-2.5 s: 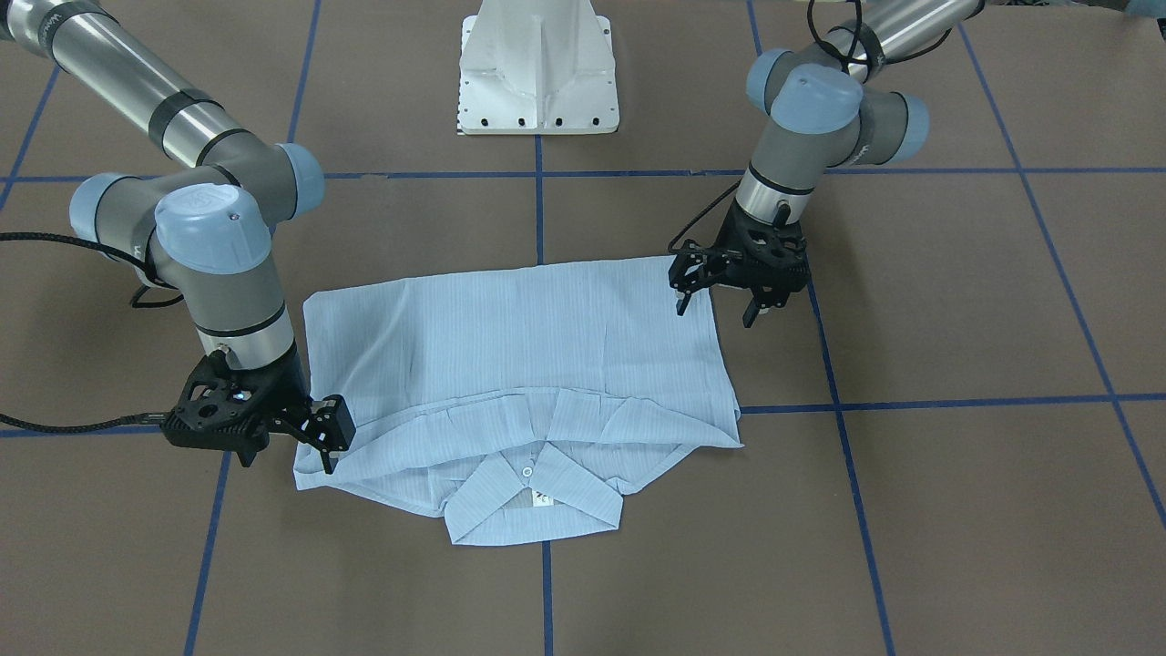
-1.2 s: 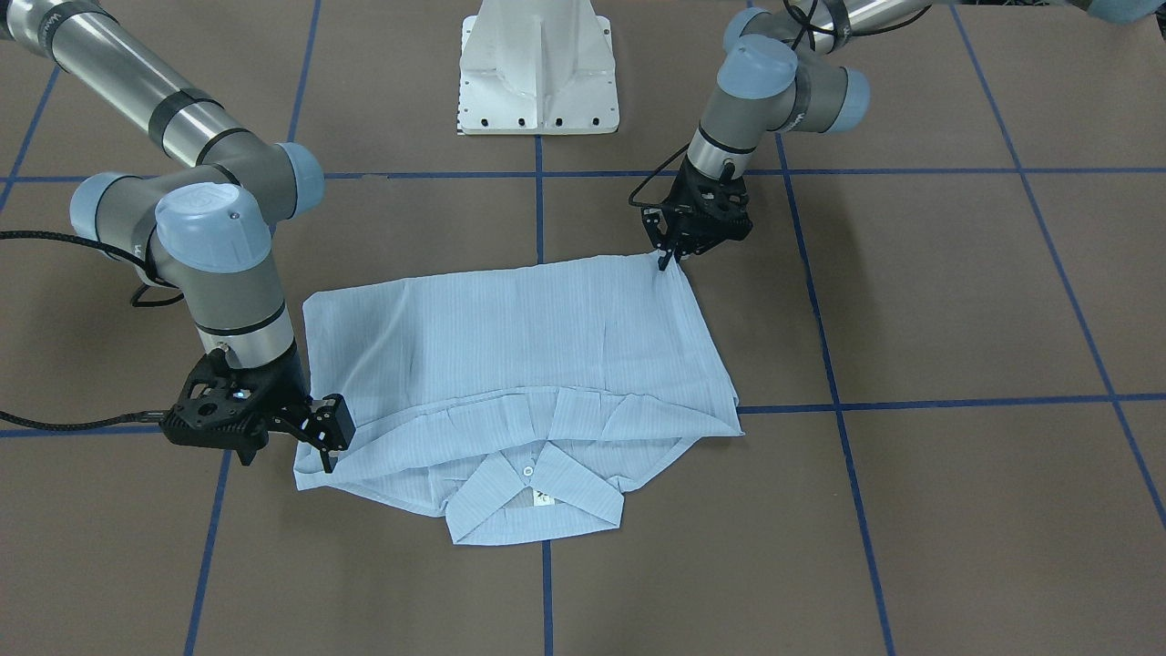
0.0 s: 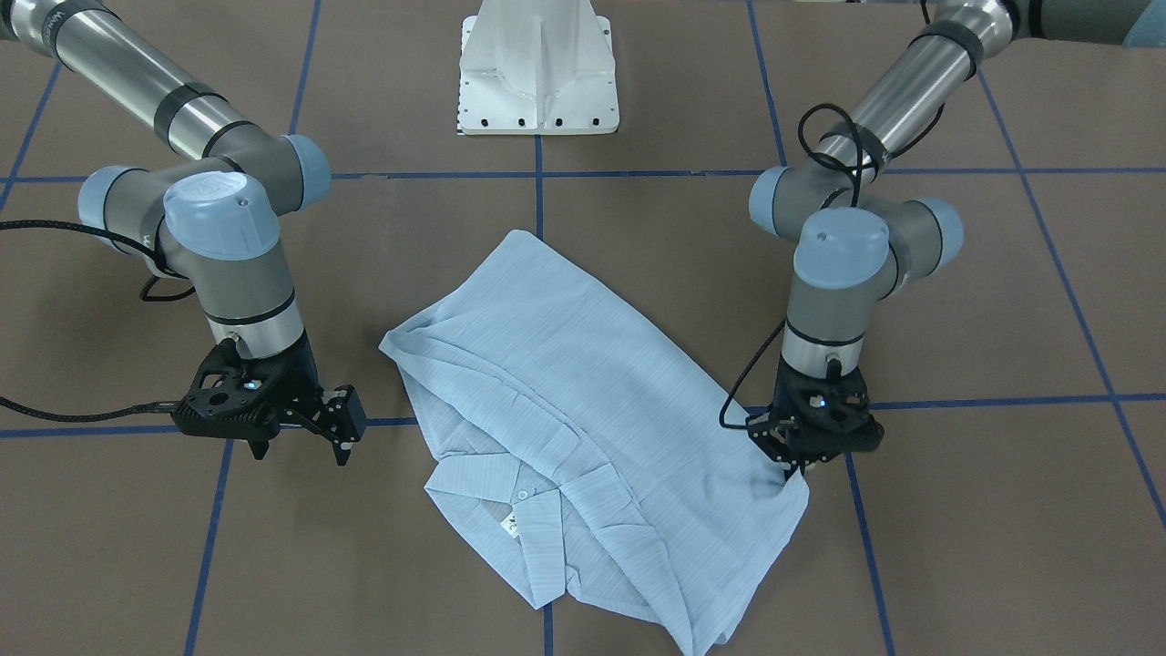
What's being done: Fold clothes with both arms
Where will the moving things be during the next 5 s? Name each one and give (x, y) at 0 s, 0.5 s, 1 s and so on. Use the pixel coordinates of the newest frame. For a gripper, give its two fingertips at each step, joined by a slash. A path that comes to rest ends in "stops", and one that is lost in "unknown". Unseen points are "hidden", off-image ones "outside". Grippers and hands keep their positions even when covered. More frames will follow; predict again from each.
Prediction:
light blue shirt: (594, 443) (601, 459) (607, 474) (607, 474) (607, 474) (607, 474) (607, 474) (607, 474) (601, 469) (587, 457) (572, 445)
robot's left gripper: (791, 458)/(789, 458) (786, 578)/(784, 578) (826, 549)/(778, 539) (852, 508)/(779, 490) (855, 502)/(783, 484) stops
robot's right gripper: (341, 461)/(265, 455) (369, 442)/(295, 438) (412, 422)/(342, 415) (480, 381)/(418, 364) (490, 361)/(433, 343) (485, 353)/(433, 336) (485, 349)/(438, 335) (480, 348)/(441, 337) (473, 347)/(450, 341) (462, 335)/(461, 335) (431, 293)/(430, 293)

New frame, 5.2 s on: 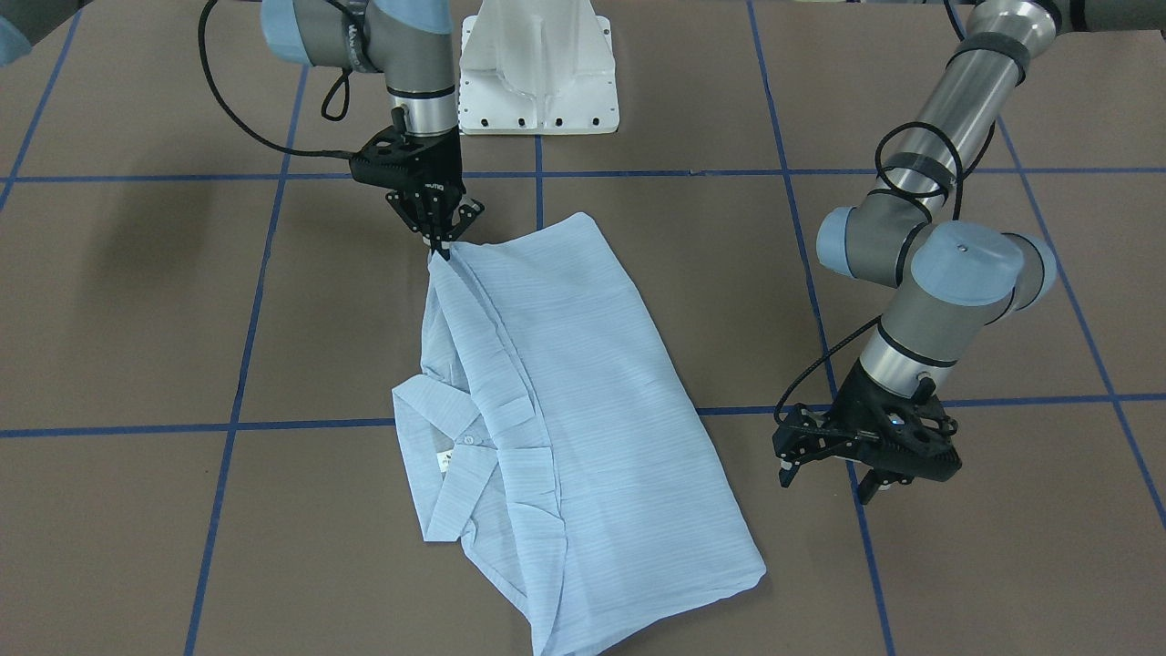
light blue shirt: (567, 441) (561, 425) (556, 409) (550, 394) stops
robot's left gripper: (856, 498)/(785, 482) (856, 497)/(784, 482) (853, 496)/(782, 481) (849, 494)/(778, 478) (848, 490)/(777, 474) (842, 484)/(772, 468) stops
robot's right gripper: (440, 267)/(439, 267) (458, 217)/(457, 217) (462, 204)/(433, 198) (473, 250)/(406, 238) (496, 288)/(431, 280) (502, 271)/(442, 268) (493, 262)/(436, 262) (483, 263)/(427, 263) (487, 259)/(430, 259) stops

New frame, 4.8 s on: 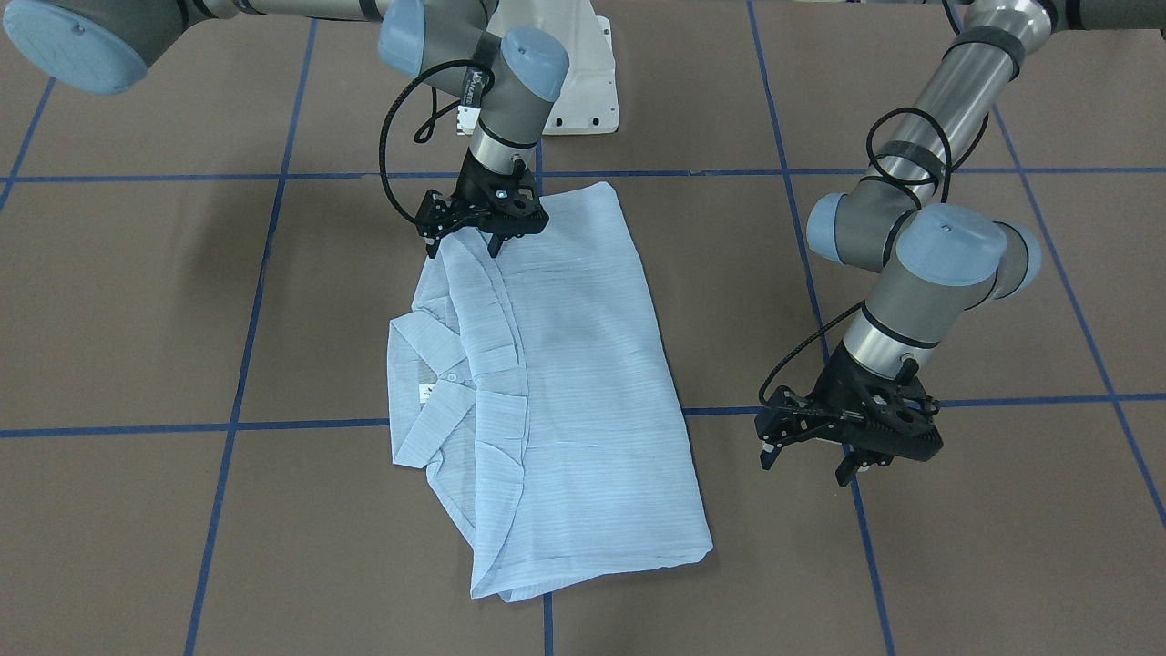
robot's right gripper: (489, 255)/(433, 256) (490, 249)/(435, 250) (479, 250)/(425, 251) (459, 263)/(402, 262) (441, 274)/(382, 274) (388, 263)/(324, 260) (373, 254)/(307, 250) (453, 272)/(387, 275) (488, 309)/(427, 314) (478, 334)/(440, 342) (461, 341)/(460, 341)

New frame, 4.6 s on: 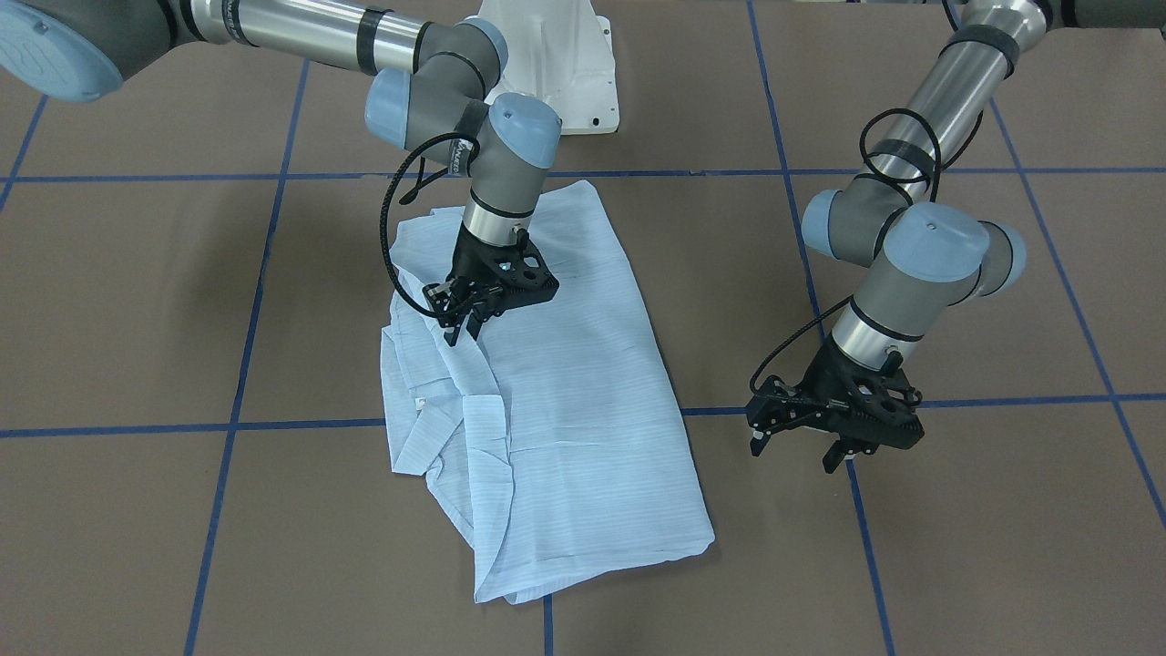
robot's left gripper: (822, 468)/(756, 452) (823, 467)/(757, 451) (824, 467)/(758, 451) (824, 466)/(759, 450) (819, 439)/(752, 421) (728, 295)/(667, 279) (654, 206)/(599, 198) (632, 191)/(591, 189) (616, 199)/(577, 198) (612, 201)/(575, 200) (606, 196)/(575, 195)
robot's right gripper: (471, 338)/(447, 343) (460, 341)/(460, 341) (412, 351)/(412, 351) (379, 349)/(362, 349) (439, 344)/(371, 347) (437, 311)/(368, 317) (426, 303)/(356, 309) stops

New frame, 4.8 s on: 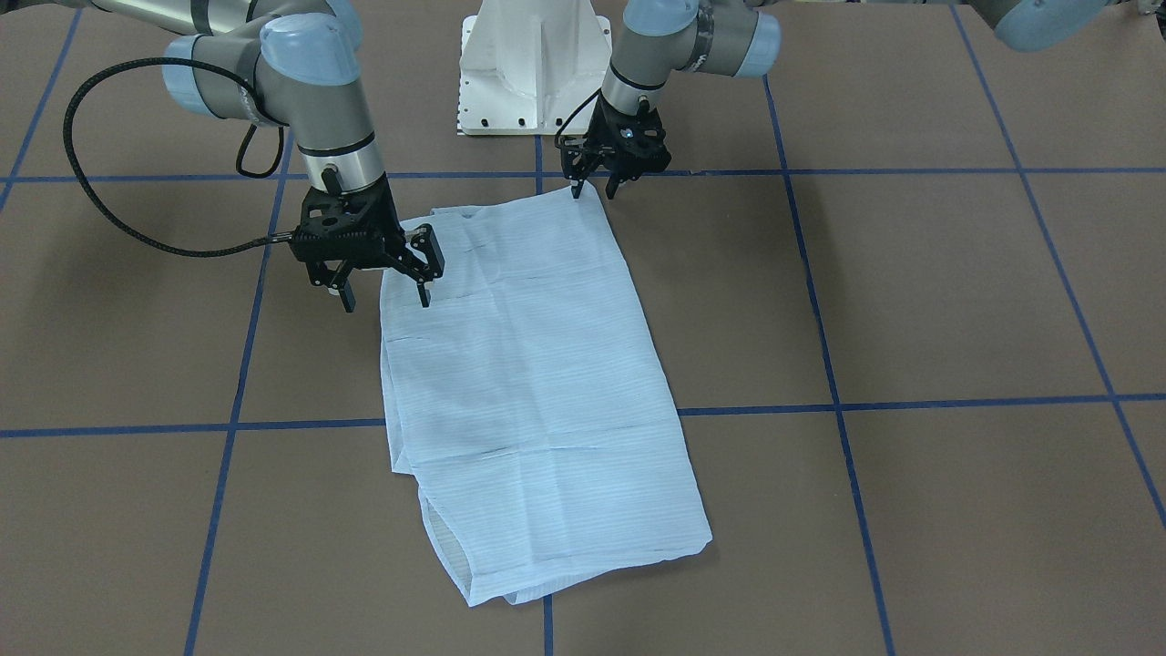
robot's right gripper: (424, 305)/(355, 310) (424, 305)/(355, 310) (425, 305)/(356, 309) (425, 305)/(356, 309) (425, 305)/(356, 310) (424, 304)/(355, 308) (439, 278)/(378, 273) (463, 230)/(414, 213) (467, 213)/(427, 195) (465, 217)/(434, 202) (459, 225)/(432, 212)

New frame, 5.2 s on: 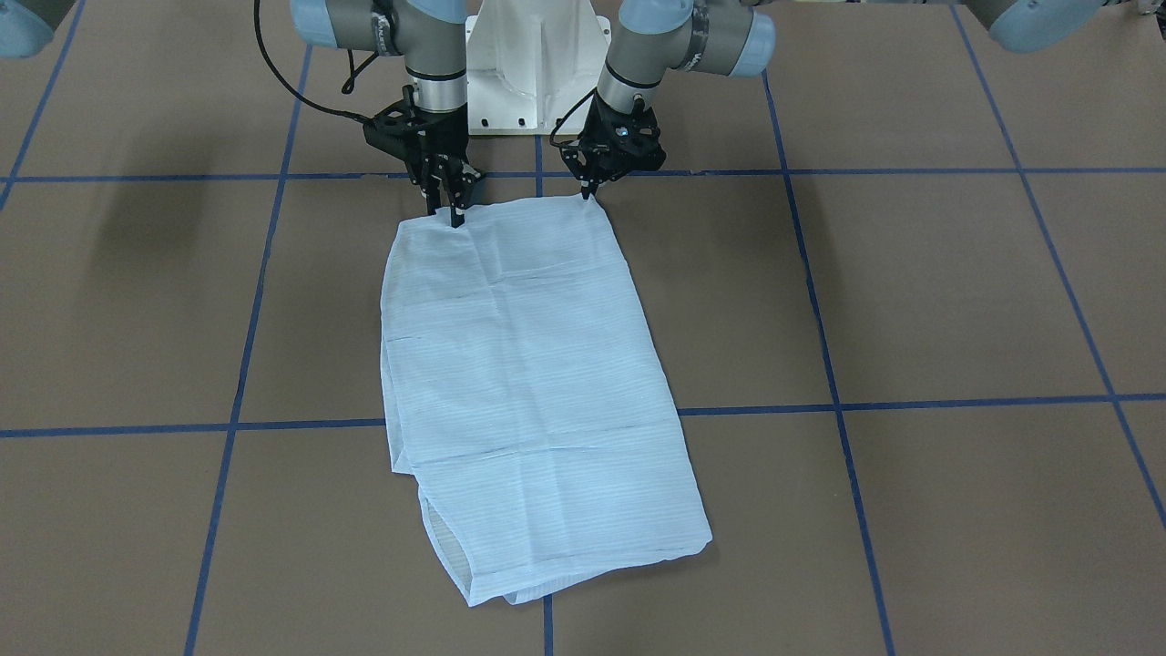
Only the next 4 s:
light blue shirt: (536, 394) (536, 394) (533, 338) (530, 277) (530, 259) (532, 293) (534, 314) (534, 324) (535, 332)
robot's left gripper: (586, 198)/(586, 198) (586, 198)/(586, 198) (579, 185)/(578, 185) (584, 100)/(584, 100) (608, 55)/(607, 55) (629, 151)/(628, 151) (647, 244)/(647, 244) (657, 322)/(656, 322) (656, 372)/(655, 372)
robot's right gripper: (458, 227)/(434, 214) (451, 223)/(449, 222) (451, 207)/(450, 207) (447, 107)/(447, 106) (451, 85)/(450, 85) (466, 170)/(465, 170) (489, 257)/(489, 257) (487, 317)/(487, 316) (487, 374)/(486, 374)

